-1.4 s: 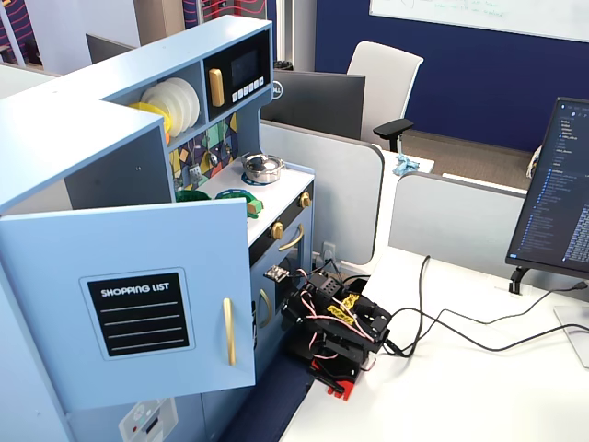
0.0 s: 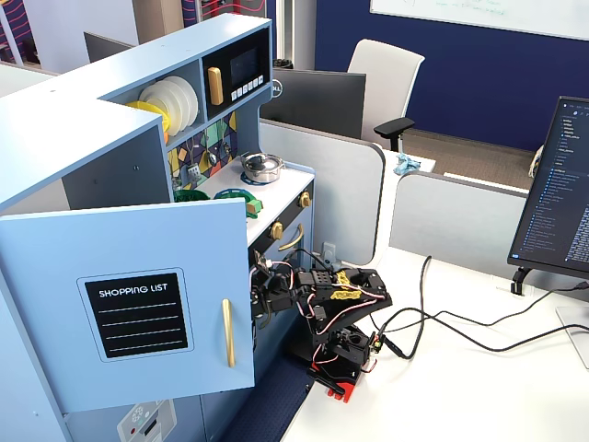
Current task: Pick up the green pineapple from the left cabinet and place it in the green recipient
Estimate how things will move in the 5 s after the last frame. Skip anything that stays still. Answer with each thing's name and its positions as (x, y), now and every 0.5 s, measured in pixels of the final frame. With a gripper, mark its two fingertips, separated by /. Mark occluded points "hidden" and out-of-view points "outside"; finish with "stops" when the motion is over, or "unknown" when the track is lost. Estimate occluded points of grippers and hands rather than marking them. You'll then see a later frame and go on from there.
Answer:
black robot gripper: (219, 311)/(224, 300) (196, 307)/(203, 291) (175, 303)/(184, 283) (167, 300)/(176, 280) (156, 296)/(166, 277) (145, 291)/(155, 274) (143, 291)/(148, 280) (169, 263)/(176, 252) (196, 234)/(203, 224) (215, 212)/(223, 201) (202, 211)/(211, 197)

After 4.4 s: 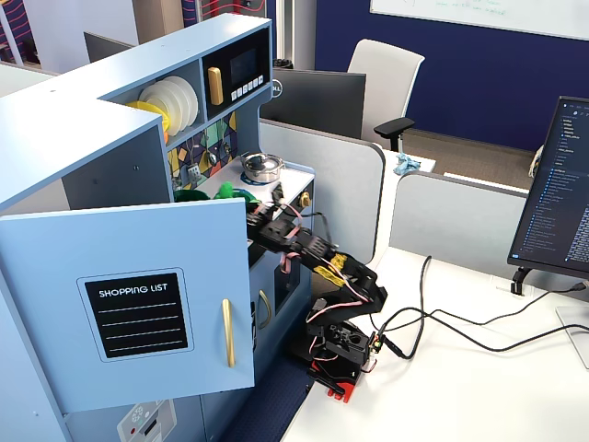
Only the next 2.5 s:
black robot gripper: (217, 212)/(225, 202) (204, 211)/(213, 197) (192, 210)/(201, 193) (194, 212)/(204, 194) (221, 233)/(230, 221) (251, 305)/(255, 297)

